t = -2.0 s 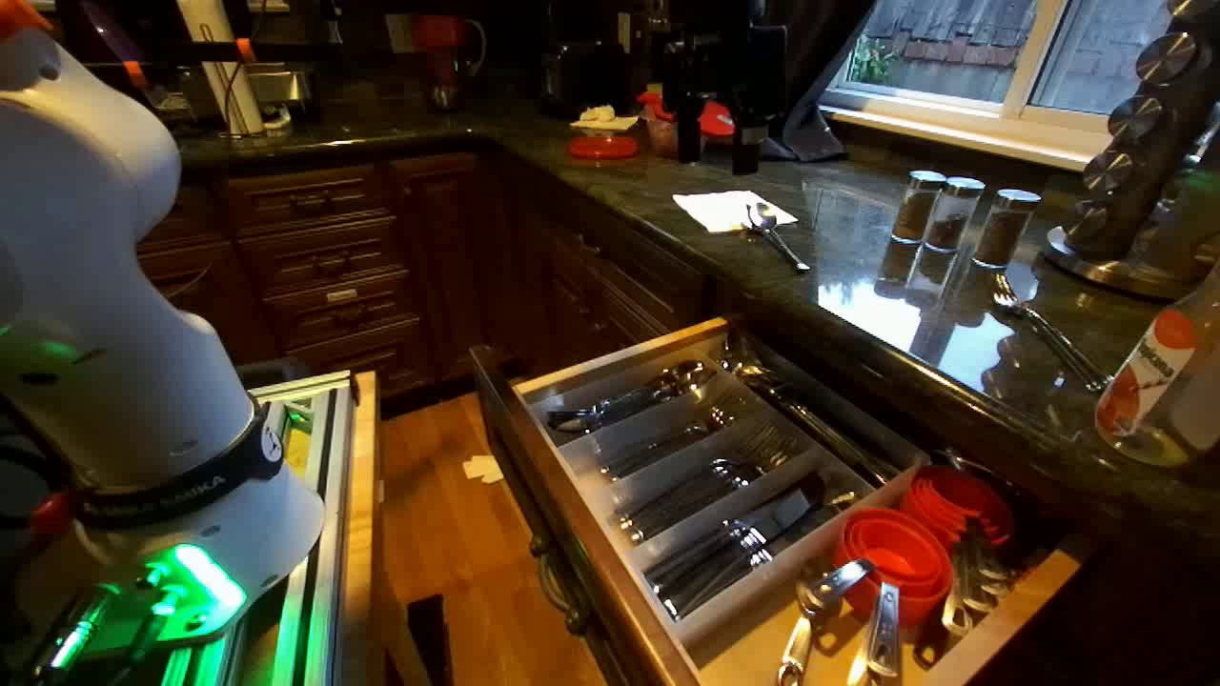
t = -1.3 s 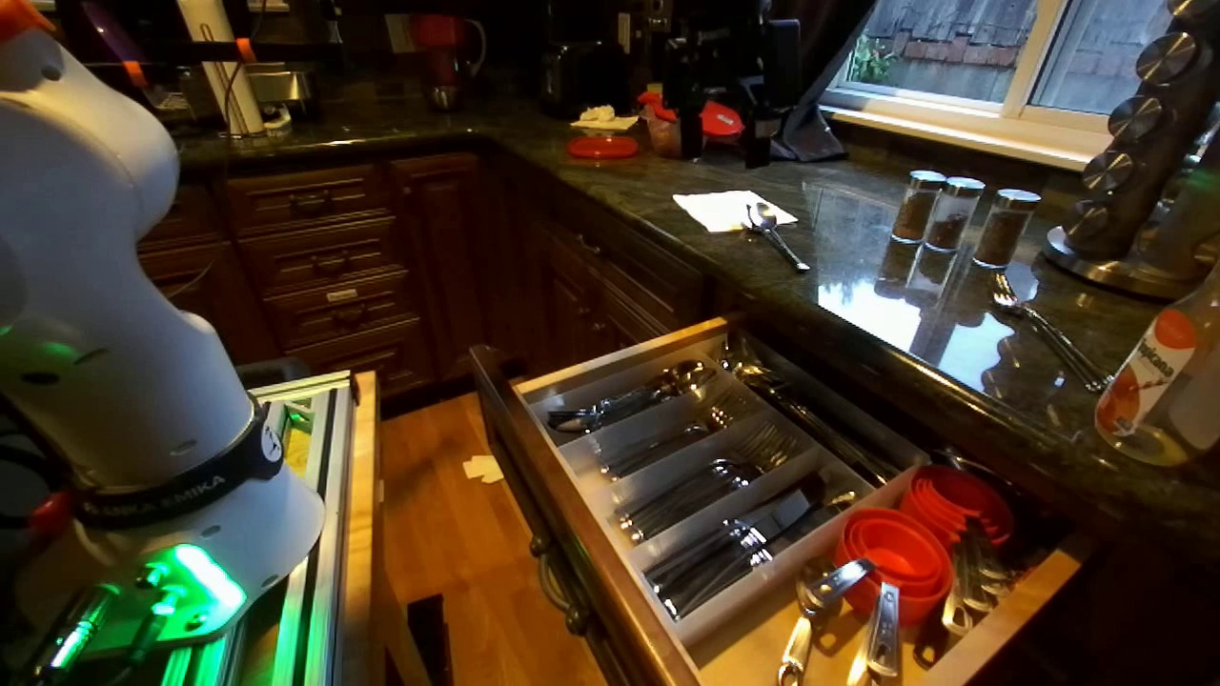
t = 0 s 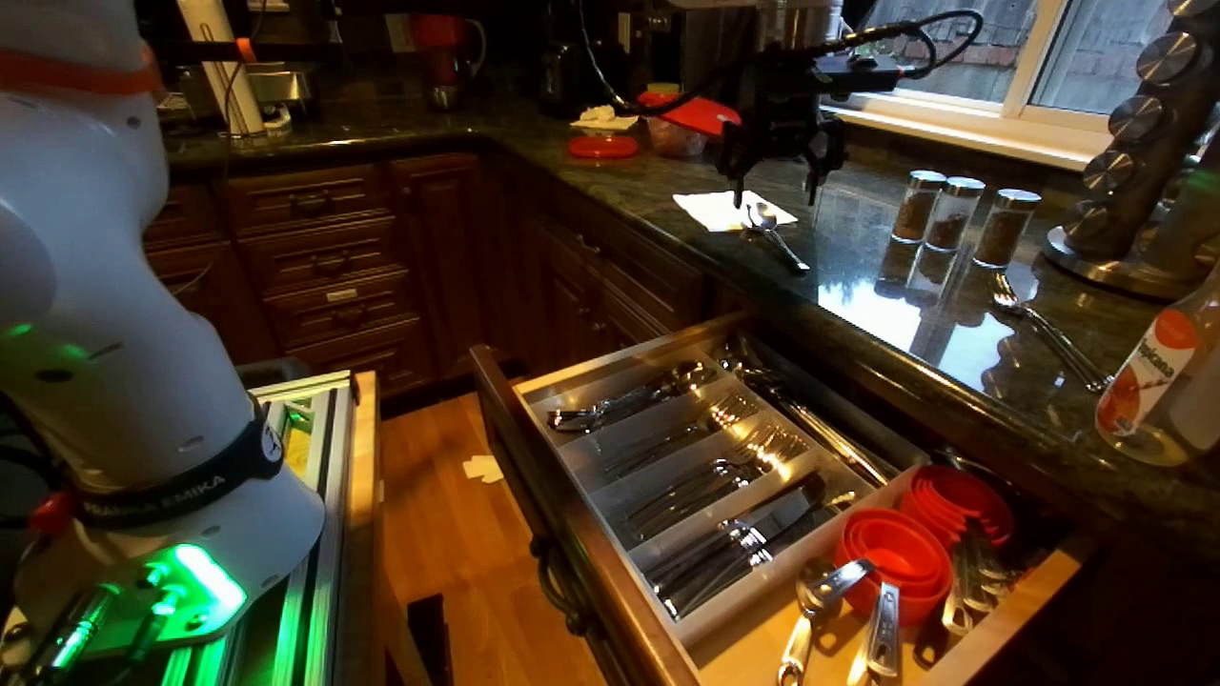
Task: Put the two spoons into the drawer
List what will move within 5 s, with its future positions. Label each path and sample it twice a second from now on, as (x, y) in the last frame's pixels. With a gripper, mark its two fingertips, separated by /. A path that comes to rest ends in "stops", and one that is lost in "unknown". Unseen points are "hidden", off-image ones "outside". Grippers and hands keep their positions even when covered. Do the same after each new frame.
silver spoon: (778, 232) (778, 232) (780, 234) (789, 235) (797, 232) (797, 232) (797, 232) (797, 233) (795, 234) (787, 210) (779, 183)
silver spoon: (772, 234) (772, 234) (775, 235) (785, 238) (787, 236) (787, 236) (787, 236) (788, 236) (796, 238) (789, 215) (779, 188)
gripper: (807, 205)/(742, 209) (802, 221)/(752, 231) (792, 239)/(765, 248) (789, 229)/(786, 230) (803, 176)/(802, 176) (812, 184)/(795, 185) (827, 214)/(779, 220) (824, 230)/(768, 236) (811, 239)/(783, 242) (801, 240)/(795, 241) (801, 223)/(795, 224)

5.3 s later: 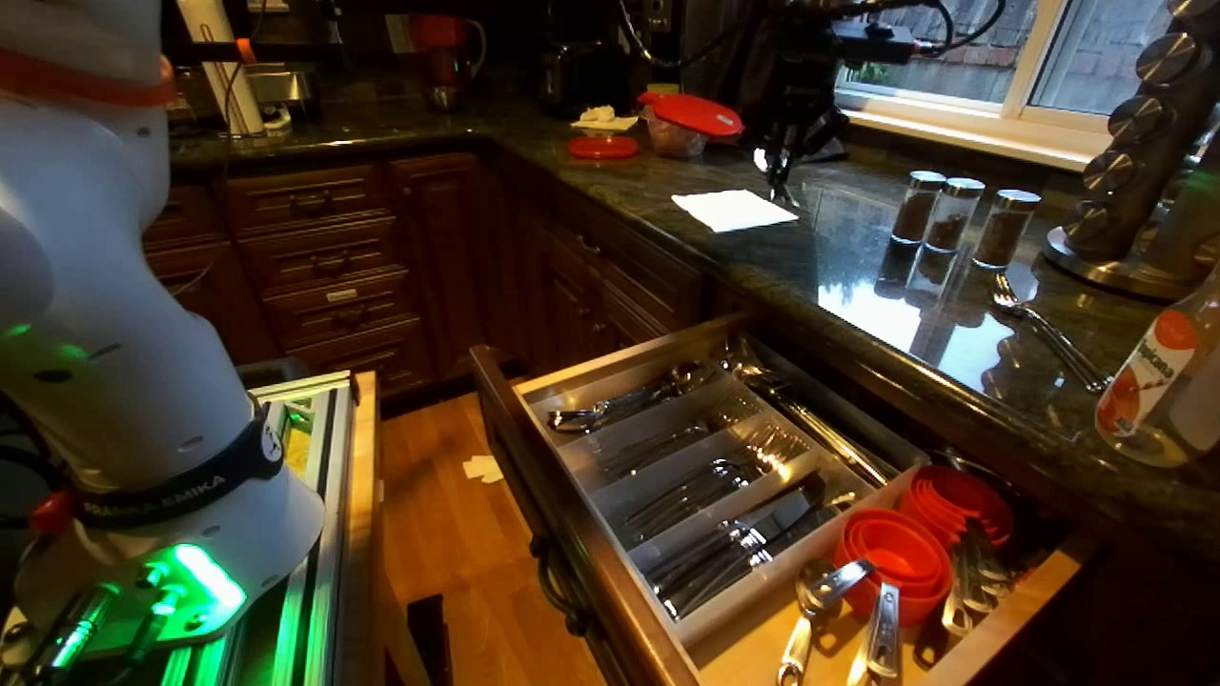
silver spoon: (774, 168) (751, 197) (727, 226) (699, 255) (668, 294) (645, 340) (631, 375) (626, 397) (625, 403) (630, 401) (638, 397)
silver spoon: (774, 173) (749, 200) (723, 226) (695, 255) (665, 294) (641, 338) (628, 373) (623, 395) (623, 402) (628, 399) (636, 395)
gripper: (782, 187)/(775, 186) (752, 181)/(744, 178) (717, 255)/(710, 251) (704, 260)/(698, 257) (657, 311)/(651, 306) (644, 352)/(639, 346) (648, 383)/(642, 378) (642, 401)/(636, 396) (652, 408)/(647, 403) (657, 403)/(652, 398) (670, 401)/(656, 386)

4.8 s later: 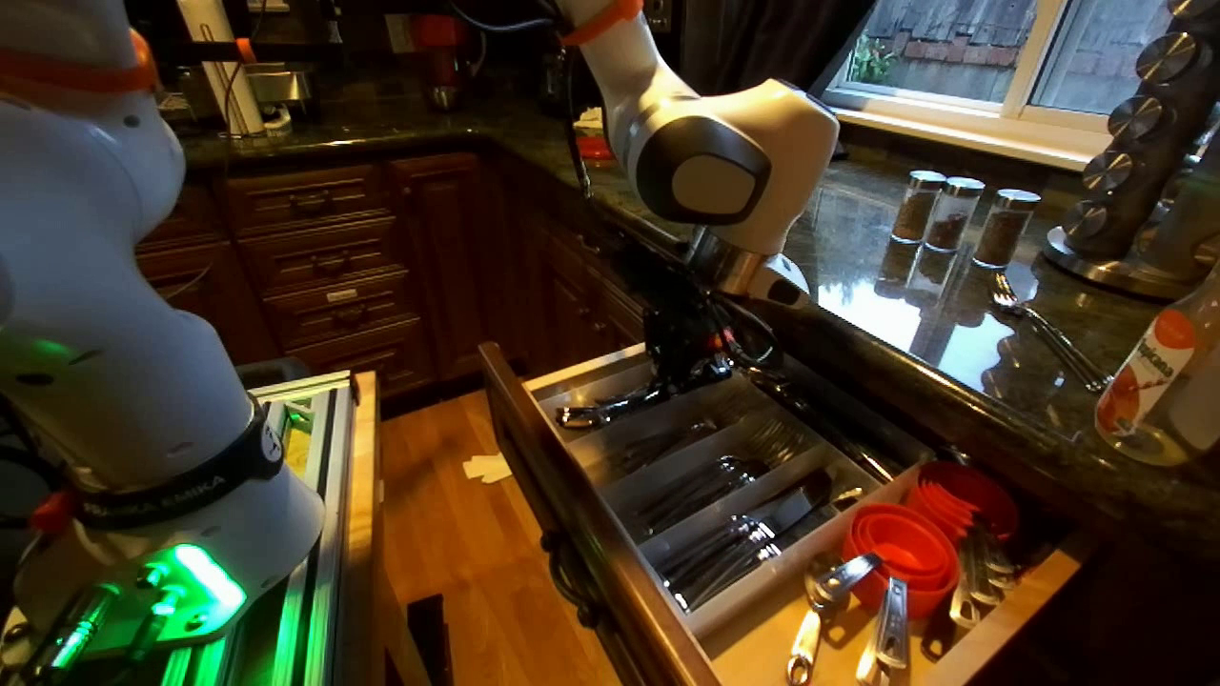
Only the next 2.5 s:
gripper: (661, 400)/(655, 395) (681, 400)/(654, 370) (684, 398)/(655, 365) (686, 339)/(655, 307) (721, 280)/(679, 255) (827, 192)/(758, 184)

